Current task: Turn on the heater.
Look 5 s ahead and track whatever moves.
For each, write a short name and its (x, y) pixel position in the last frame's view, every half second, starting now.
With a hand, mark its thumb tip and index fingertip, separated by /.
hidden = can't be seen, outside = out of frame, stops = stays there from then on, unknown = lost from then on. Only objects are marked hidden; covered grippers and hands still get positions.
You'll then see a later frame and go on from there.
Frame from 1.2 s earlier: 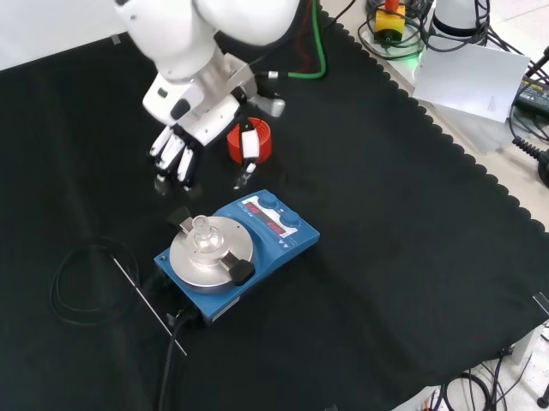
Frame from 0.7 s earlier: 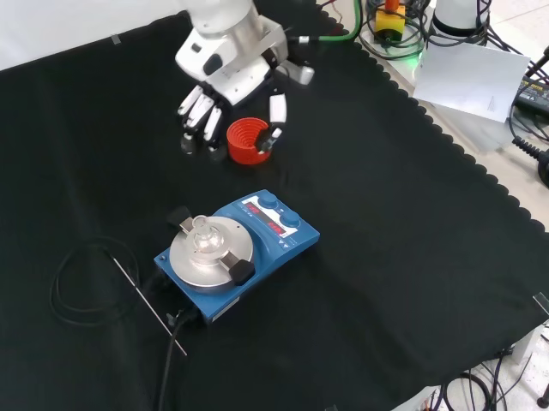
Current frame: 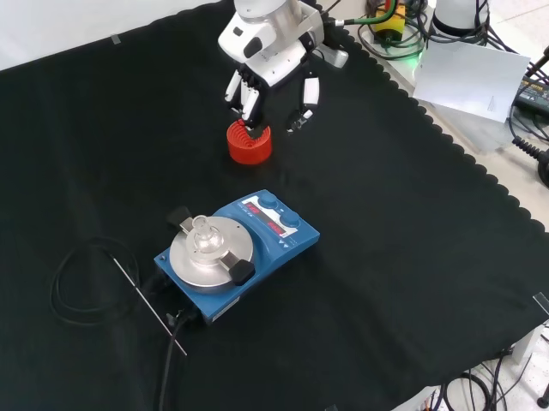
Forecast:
white five-fingered robot hand: (290, 130)/(256, 134) (302, 135)/(271, 148) (318, 157)/(285, 183) (321, 163)/(287, 195) (321, 169)/(287, 204) (318, 176)/(284, 210) (316, 174)/(283, 209) (320, 177)/(288, 213) stops

